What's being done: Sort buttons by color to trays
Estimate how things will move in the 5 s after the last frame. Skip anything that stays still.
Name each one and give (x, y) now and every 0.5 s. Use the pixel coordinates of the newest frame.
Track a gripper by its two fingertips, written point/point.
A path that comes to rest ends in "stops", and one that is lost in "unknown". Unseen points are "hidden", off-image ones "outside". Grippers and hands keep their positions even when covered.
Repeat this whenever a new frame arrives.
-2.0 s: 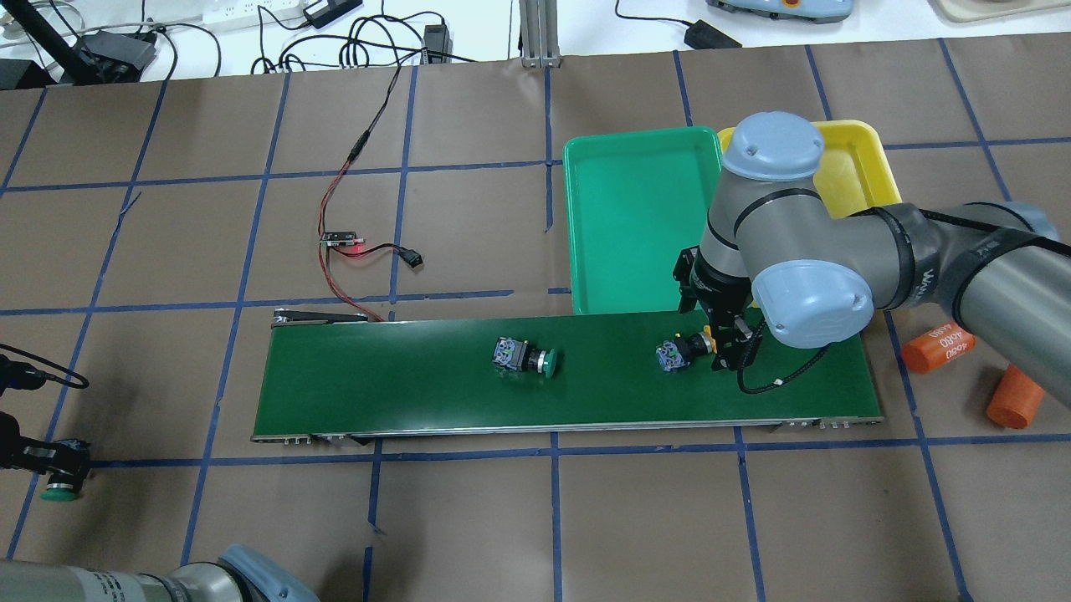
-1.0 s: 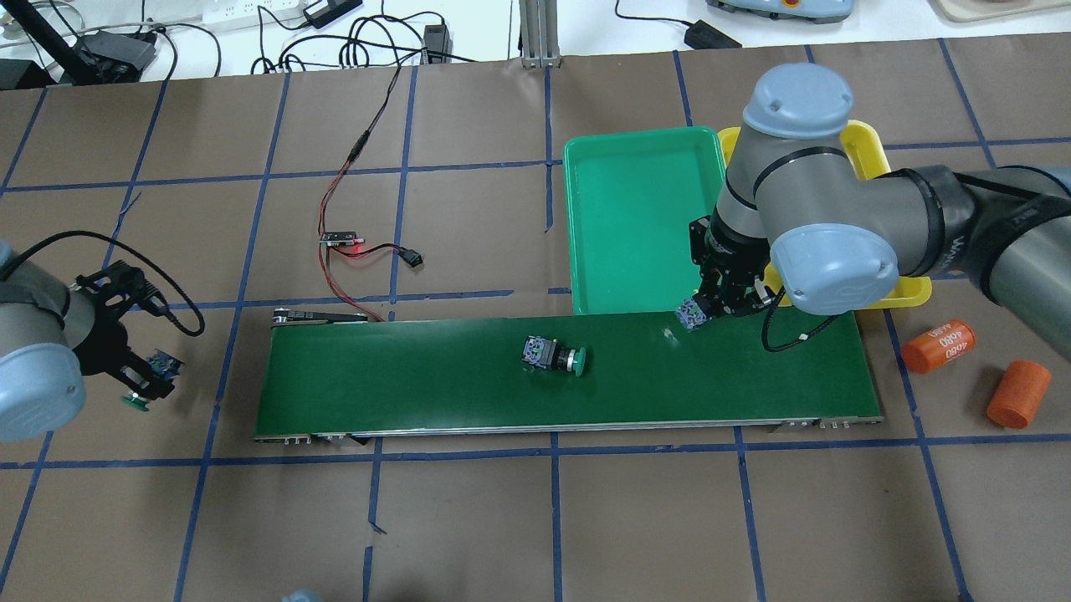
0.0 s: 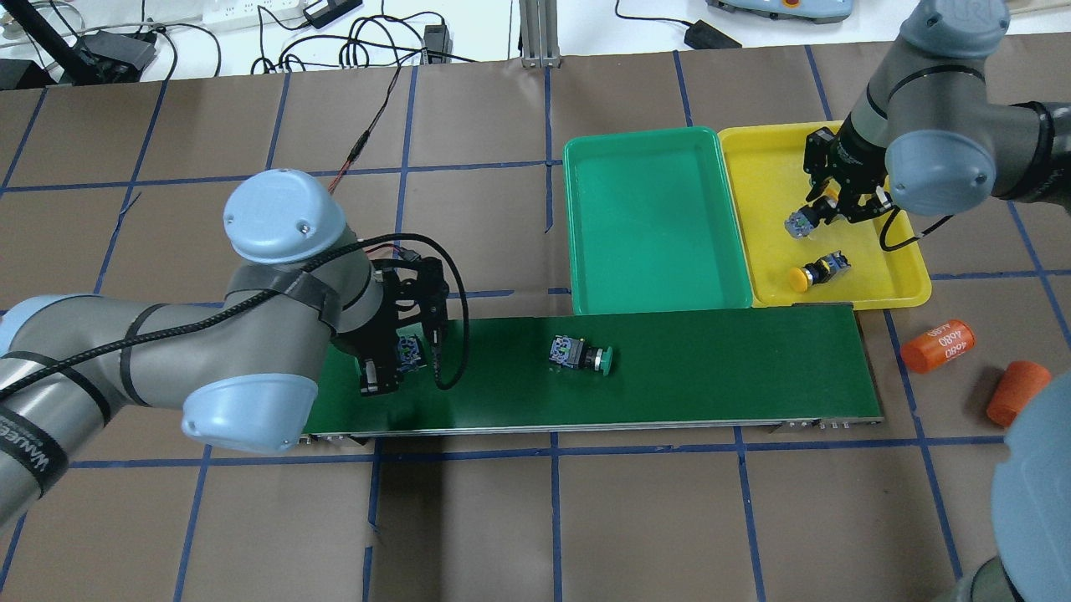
green push button: (581, 355) (594, 355) (607, 355) (622, 354) (637, 353) (650, 353) (664, 352) (677, 351) (689, 348) (694, 323) (696, 261)
green push button: (395, 356) (416, 365) (438, 374) (450, 376) (463, 375) (478, 374) (492, 373) (505, 373) (518, 373) (531, 372) (544, 371)
robot's left gripper: (407, 348)/(408, 378) (425, 352)/(425, 384) (424, 345)/(426, 409) (399, 314)/(406, 383) (319, 240)/(367, 296) (268, 223)/(343, 255) (252, 230)/(339, 240) (248, 230)/(337, 232) stops
robot's right gripper: (816, 191)/(834, 213) (811, 180)/(850, 231) (813, 238)/(857, 300) (792, 281)/(834, 346) (746, 264)/(776, 330) (709, 284)/(734, 347) (686, 298)/(711, 359) (684, 306)/(708, 365) (680, 317)/(703, 372) (687, 325)/(698, 350) (689, 246)/(703, 268)

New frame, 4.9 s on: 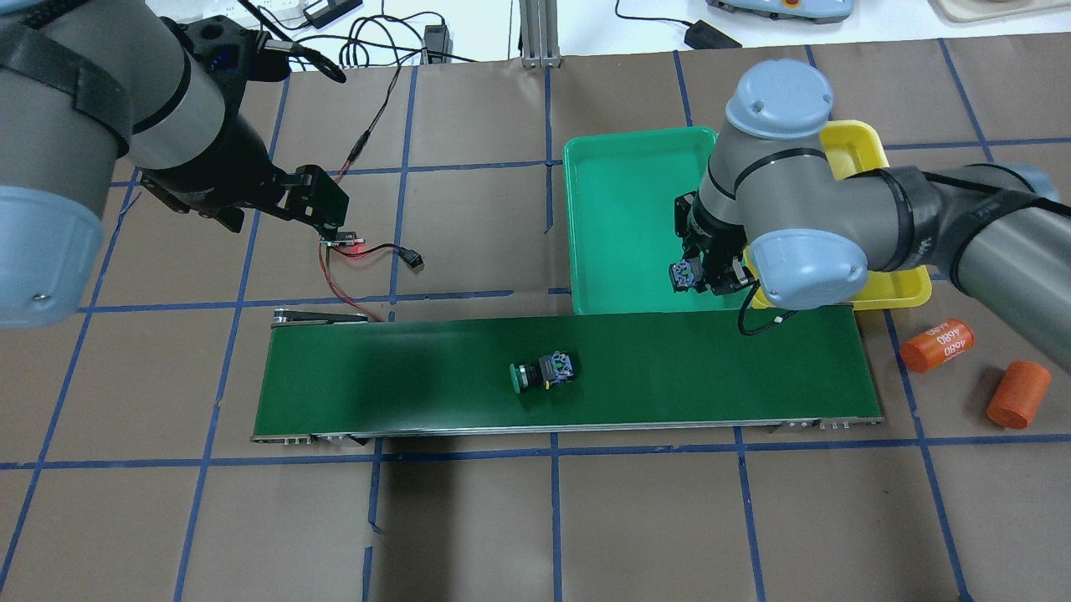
green push button: (698, 273) (686, 214) (673, 229) stops
green push button: (542, 371) (556, 371) (569, 371) (583, 370) (598, 370) (612, 369) (625, 368) (638, 368) (648, 359) (653, 313) (661, 246)
robot's right gripper: (691, 262)/(705, 286) (679, 198)/(696, 223) (688, 174)/(721, 225) (710, 213)/(739, 273) (702, 281)/(729, 343) (669, 301)/(694, 361) (661, 315)/(683, 374) (660, 323)/(682, 381) (657, 332)/(674, 376) (665, 297)/(677, 323) (672, 223)/(685, 246)

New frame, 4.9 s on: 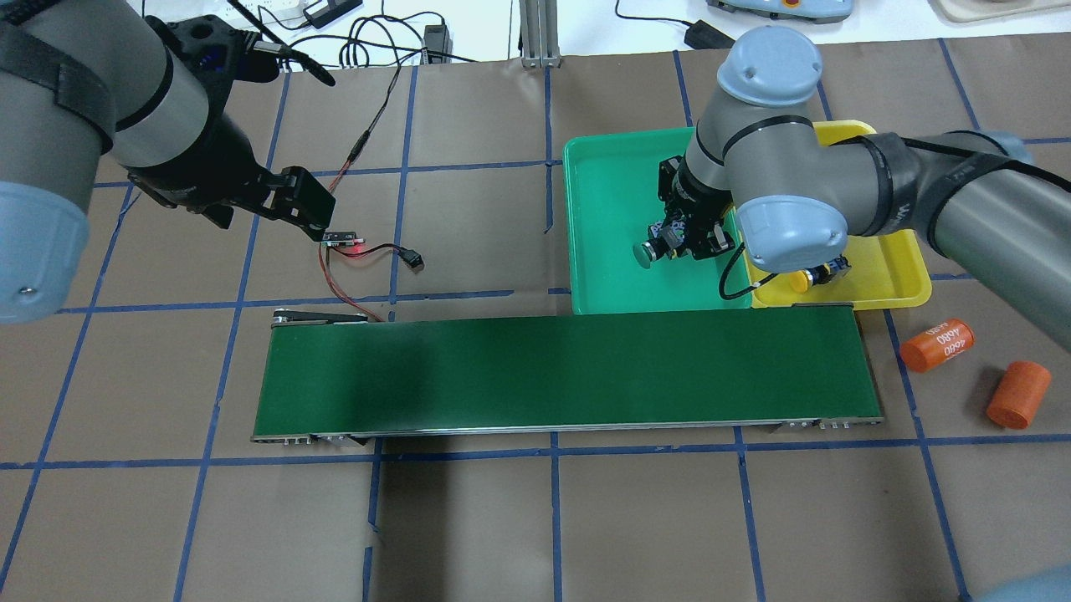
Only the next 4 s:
green push button: (663, 242) (654, 263) stops
robot's right gripper: (672, 228)/(685, 251) (667, 210)/(685, 243) (681, 190)/(717, 240) (738, 214)/(813, 253) (783, 251)/(881, 261) (755, 260)/(849, 270) (774, 270)/(870, 274) (771, 257)/(865, 261) (770, 261)/(864, 265)

